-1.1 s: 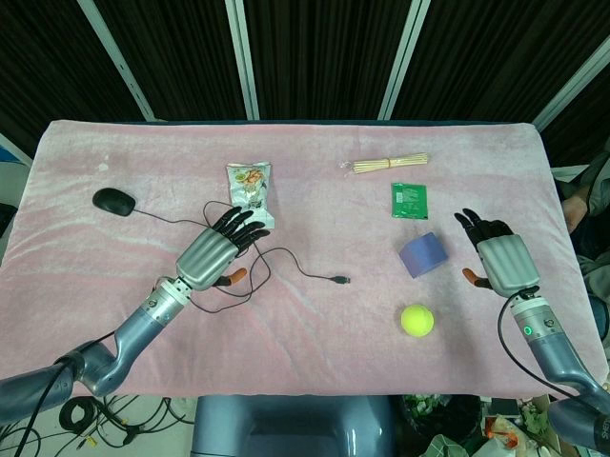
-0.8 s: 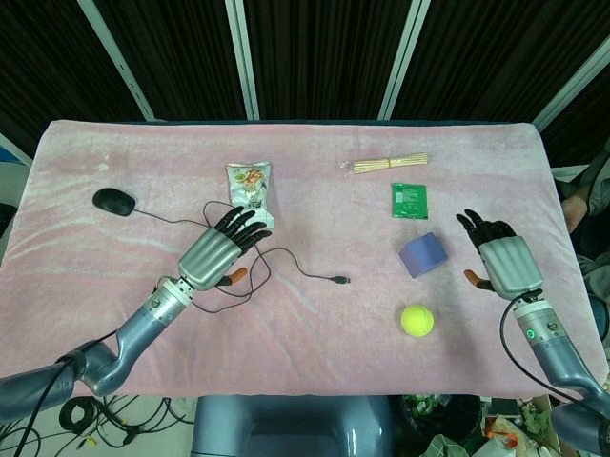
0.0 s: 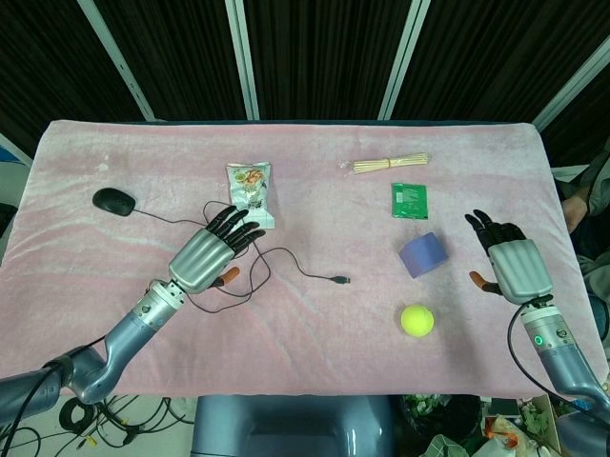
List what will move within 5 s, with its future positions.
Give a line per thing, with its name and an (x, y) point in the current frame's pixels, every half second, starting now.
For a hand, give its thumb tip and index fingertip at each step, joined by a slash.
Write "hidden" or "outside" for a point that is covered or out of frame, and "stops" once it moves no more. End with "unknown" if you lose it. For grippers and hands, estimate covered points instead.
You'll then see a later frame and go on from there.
black USB plug of the mouse cable: (340, 280) (340, 280) (340, 280) (340, 280) (340, 280) (340, 280) (340, 280) (338, 276) (336, 266) (295, 250) (262, 261)
left robot hand: (238, 269)/(265, 232) (234, 265)/(255, 228) (270, 273)/(283, 246) (309, 279)/(319, 258) (333, 285)/(340, 268) (346, 286)/(351, 273) (344, 285)/(348, 274) (341, 281)/(343, 273) (338, 270)/(341, 263) (298, 255)/(300, 247) (265, 267)/(268, 259)
right robot hand: (471, 272)/(466, 215) (502, 307)/(509, 248) (503, 328)/(510, 271) (509, 325)/(518, 269) (512, 324)/(522, 267) stops

